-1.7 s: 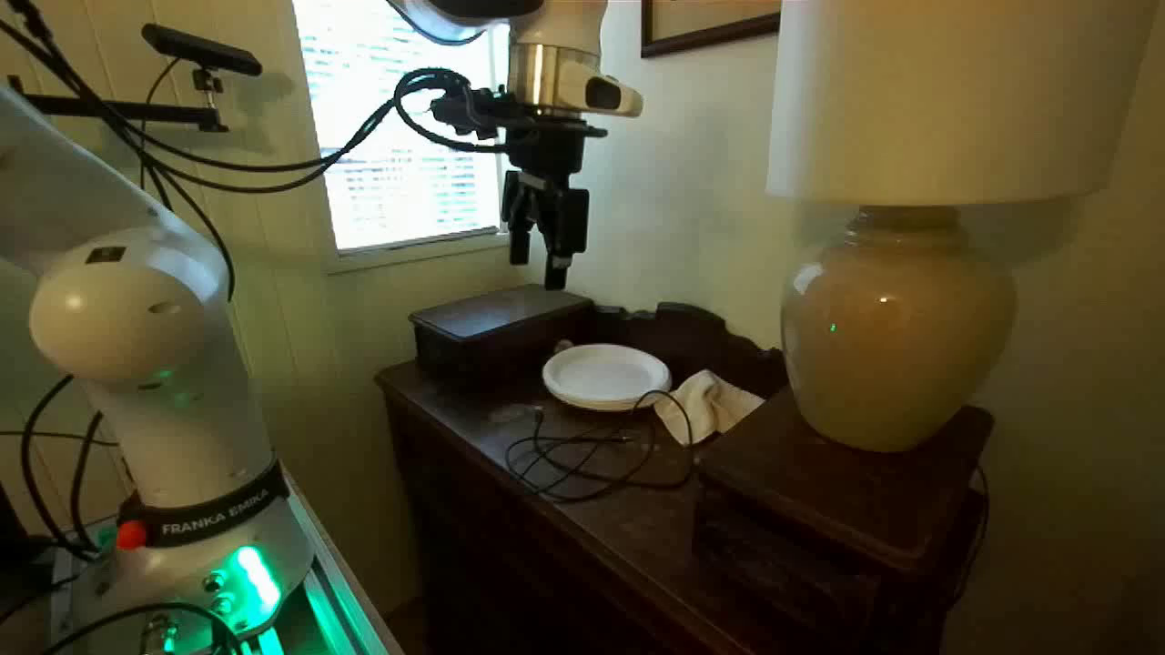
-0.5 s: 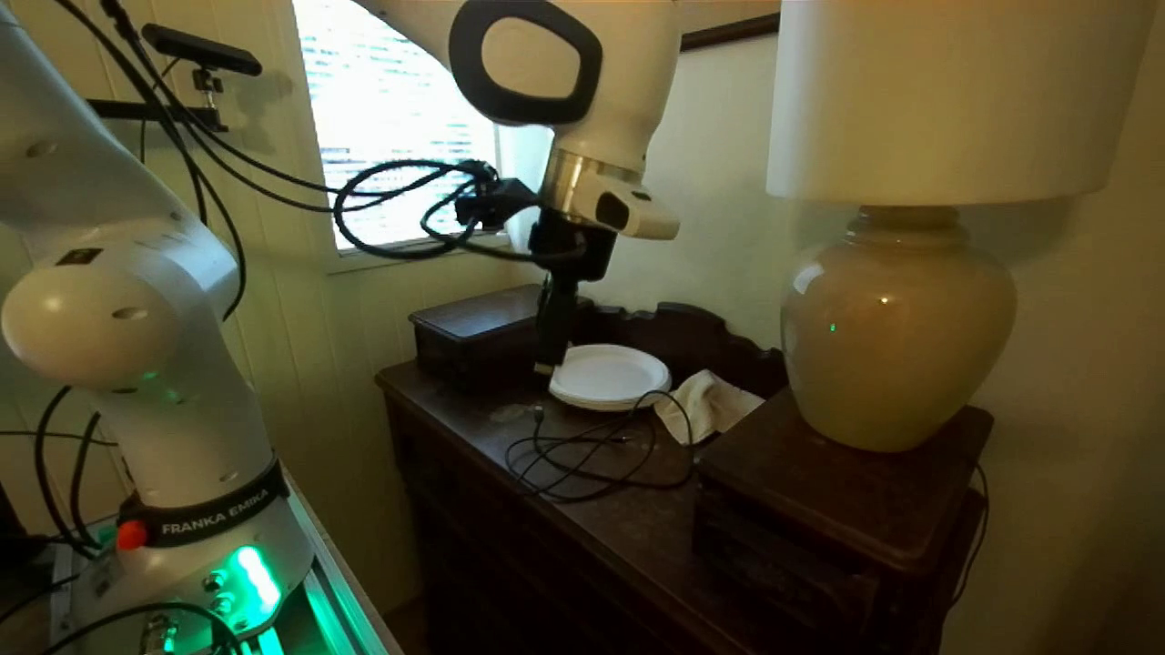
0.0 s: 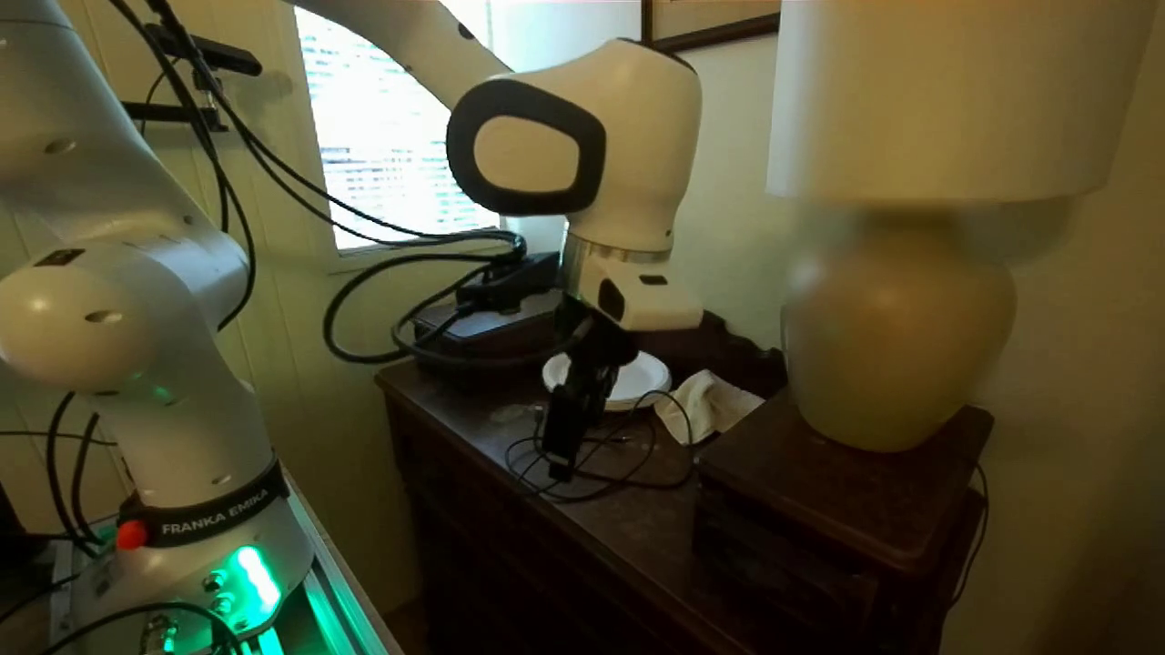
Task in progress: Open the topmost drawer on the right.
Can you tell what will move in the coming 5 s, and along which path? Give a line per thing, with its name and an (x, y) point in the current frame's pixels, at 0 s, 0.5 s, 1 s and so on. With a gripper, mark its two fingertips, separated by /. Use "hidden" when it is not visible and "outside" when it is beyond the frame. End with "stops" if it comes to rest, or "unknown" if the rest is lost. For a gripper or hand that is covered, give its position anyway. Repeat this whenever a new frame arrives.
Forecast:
small dark wooden drawer: (823, 542) (823, 542) (823, 542) (823, 542) (823, 542) (823, 542) (818, 546) (812, 549) (806, 553) (796, 561) (786, 568)
gripper: (562, 478)/(590, 431) (582, 528)/(621, 476) (613, 548)/(661, 498) (700, 593)/(752, 544) (749, 589)/(794, 536) (746, 595)/(787, 537) (747, 602)/(784, 538) (726, 604)/(762, 542) (670, 606)/(709, 550) (640, 628)/(686, 575) (622, 635)/(672, 587)

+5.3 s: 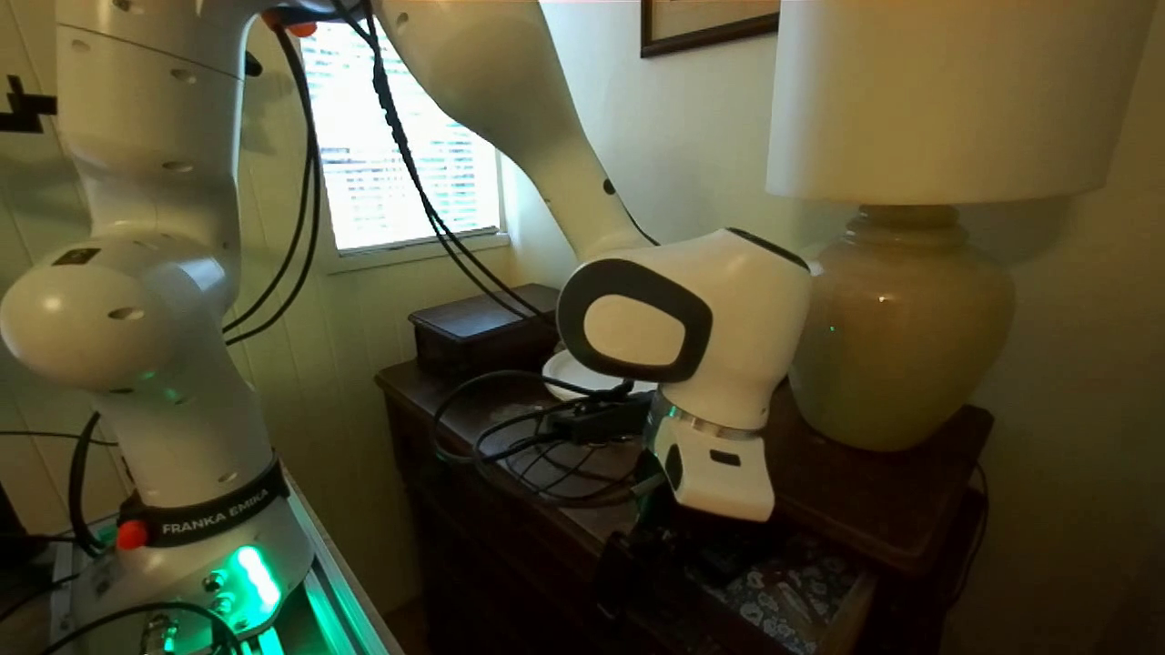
gripper: (608, 629)/(662, 587) (606, 624)/(662, 586) (608, 627)/(663, 585) (614, 637)/(667, 588) (612, 641)/(668, 588) (597, 649)/(654, 595) (598, 651)/(652, 596) outside/(652, 603) stops

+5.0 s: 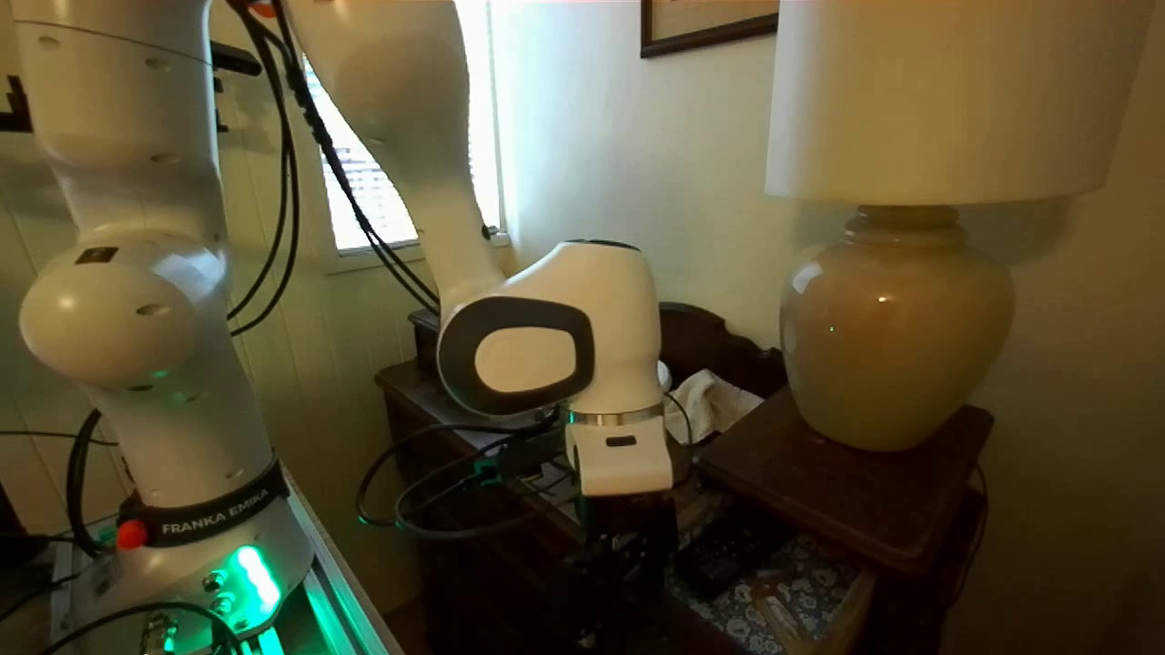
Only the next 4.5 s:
gripper: outside/(653, 605) outside/(654, 610) outside/(651, 607) outside/(653, 611) (585, 653)/(664, 613) (628, 653)/(707, 603) outside/(703, 603) outside/(780, 591) (748, 387)/(744, 349) (722, 286)/(689, 273)

